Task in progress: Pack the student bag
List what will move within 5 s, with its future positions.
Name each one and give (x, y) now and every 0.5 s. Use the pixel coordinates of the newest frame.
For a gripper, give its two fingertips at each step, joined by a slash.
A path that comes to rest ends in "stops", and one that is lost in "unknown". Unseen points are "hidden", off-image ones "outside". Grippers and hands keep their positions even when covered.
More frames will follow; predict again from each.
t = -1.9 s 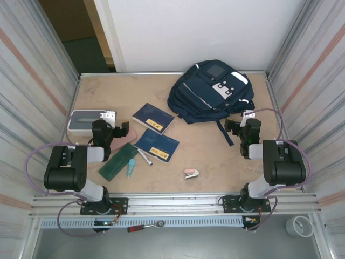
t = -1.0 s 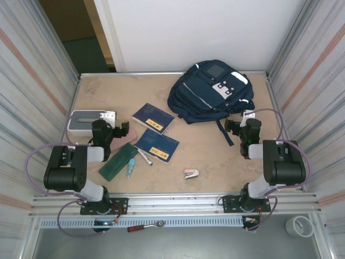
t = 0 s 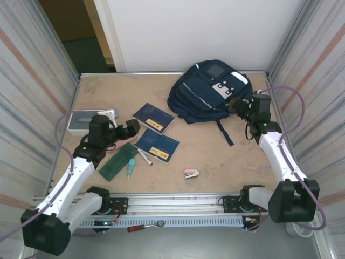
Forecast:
navy backpack: (210, 92) (210, 92) (210, 92) (210, 93) (206, 94) (196, 96) (187, 101) (184, 103) stops
robot's left gripper: (121, 127)/(137, 123) (146, 122)/(164, 123) (164, 130)/(180, 134) (169, 129)/(184, 132) (160, 132)/(176, 136) (151, 129)/(167, 131) (147, 136)/(163, 138) (152, 142)/(168, 146) (159, 140)/(172, 145) (163, 131)/(173, 138) (170, 124)/(177, 129)
robot's right gripper: (235, 103)/(252, 112) (225, 111)/(242, 119) (228, 113)/(241, 120) (226, 108)/(234, 113) (228, 108)/(228, 109) (208, 102)/(208, 103) (184, 116)/(193, 122) (209, 126)/(221, 136) (209, 123)/(210, 123) (206, 104)/(206, 104) (205, 106)/(205, 106)

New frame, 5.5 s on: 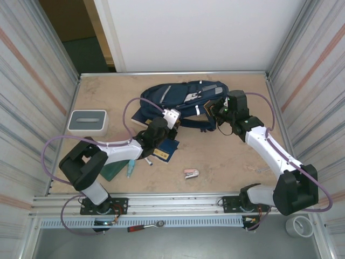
navy backpack: (184, 101) (189, 101) (183, 101) (184, 100) (185, 99) (188, 99) (193, 101) (197, 103) (198, 104) (199, 105) (200, 107)
robot's left gripper: (176, 119)/(178, 120) (167, 119)/(167, 119) (162, 126)/(163, 126) (173, 119)/(174, 119) (181, 123)/(182, 123) (180, 123)/(180, 123) (169, 115)/(170, 116) (166, 117)/(166, 117) (185, 126)/(185, 126) (185, 129)/(186, 129) (183, 133)/(183, 133)
robot's right gripper: (205, 106)/(205, 106) (214, 109)/(214, 110) (213, 107)/(214, 107) (223, 105)/(231, 115) (196, 111)/(202, 122) (194, 113)/(195, 114) (199, 105)/(199, 107) (213, 108)/(214, 109) (220, 103)/(227, 112) (202, 122)/(212, 131) (206, 122)/(207, 123)

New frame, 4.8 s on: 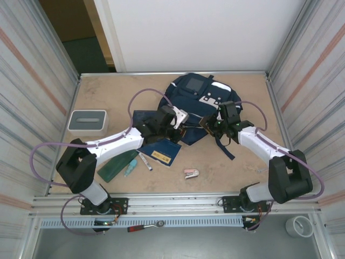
robot's left gripper: (184, 132)/(184, 132) (169, 128)/(169, 128) (185, 129)/(185, 129) (193, 136)/(193, 137) (179, 134)/(180, 134) (185, 126)/(185, 126) (193, 129)/(193, 129) (190, 130)/(191, 131) (164, 118)/(164, 118) (168, 107)/(172, 108) (147, 106)/(158, 107)
robot's right gripper: (202, 123)/(205, 127) (214, 121)/(215, 122) (222, 111)/(232, 121) (214, 127)/(220, 135) (224, 127)/(224, 127) (227, 110)/(234, 117) (220, 128)/(229, 142) (228, 125)/(229, 126) (226, 124)/(227, 125) (201, 139)/(209, 144) (200, 122)/(219, 122)

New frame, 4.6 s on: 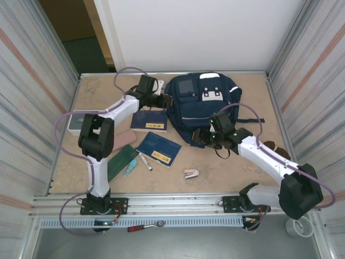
navy backpack: (203, 106) (202, 108) (203, 108) (205, 106) (205, 108) (204, 110) (203, 111) (202, 112) stops
robot's left gripper: (164, 102)/(170, 103) (146, 111)/(158, 111) (142, 121)/(154, 121) (145, 127)/(158, 128) (163, 125)/(175, 127) (182, 118)/(193, 118) (188, 115)/(193, 115) (186, 112)/(186, 112) (186, 112)/(187, 112) (186, 113)/(186, 113) (177, 110)/(181, 110)
robot's right gripper: (196, 137)/(206, 141) (202, 117)/(220, 116) (188, 130)/(201, 119) (192, 120)/(192, 120) (199, 100)/(199, 100) (197, 98)/(197, 98) (195, 98)/(195, 98) (203, 105)/(211, 105) (198, 122)/(205, 119) (197, 124)/(199, 122) (200, 111)/(200, 111)

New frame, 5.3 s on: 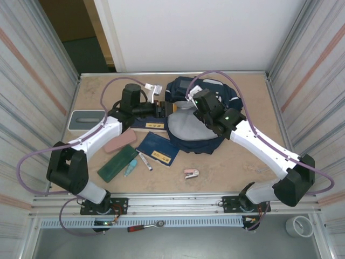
navy backpack: (200, 114) (198, 114) (197, 115) (197, 115) (201, 115) (203, 114) (199, 113) (201, 107) (202, 105) stops
robot's left gripper: (171, 107)/(176, 108) (163, 107)/(172, 110) (170, 97)/(178, 106) (179, 96)/(184, 103) (177, 95)/(182, 100) (164, 117)/(173, 124) (130, 128)/(144, 127) (138, 137)/(151, 137) (139, 145)/(151, 145) (141, 145)/(152, 145) (147, 141)/(157, 141)
robot's right gripper: (206, 102)/(206, 102) (200, 97)/(200, 97) (200, 97)/(200, 97) (201, 101)/(201, 101) (197, 112)/(197, 112) (198, 121)/(198, 121) (195, 108)/(195, 108) (186, 123)/(199, 121) (174, 151)/(189, 151) (169, 147)/(179, 149) (177, 140)/(180, 141)

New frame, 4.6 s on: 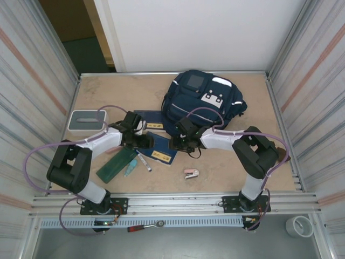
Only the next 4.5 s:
blue book with yellow label: (158, 148) (158, 146) (158, 146) (158, 146) (158, 146) (157, 146) (157, 145) (164, 144) (170, 147) (171, 148)
white marker with blue cap: (143, 161) (143, 162) (143, 162) (143, 162) (143, 162) (144, 162) (145, 163) (141, 174) stops
robot's left gripper: (141, 145)/(152, 145) (147, 141)/(157, 141) (139, 140)/(151, 140) (138, 139)/(151, 140) (140, 143)/(153, 143) (141, 144)/(153, 145) (141, 143)/(153, 143) (131, 131)/(146, 131) (146, 127)/(159, 131) (157, 135)/(168, 139)
robot's right gripper: (171, 146)/(179, 148) (178, 139)/(180, 139) (178, 132)/(178, 132) (173, 136)/(183, 138) (168, 146)/(179, 149) (170, 149)/(176, 151) (175, 144)/(175, 144) (174, 131)/(174, 131) (189, 122)/(189, 122) (186, 146)/(201, 147)

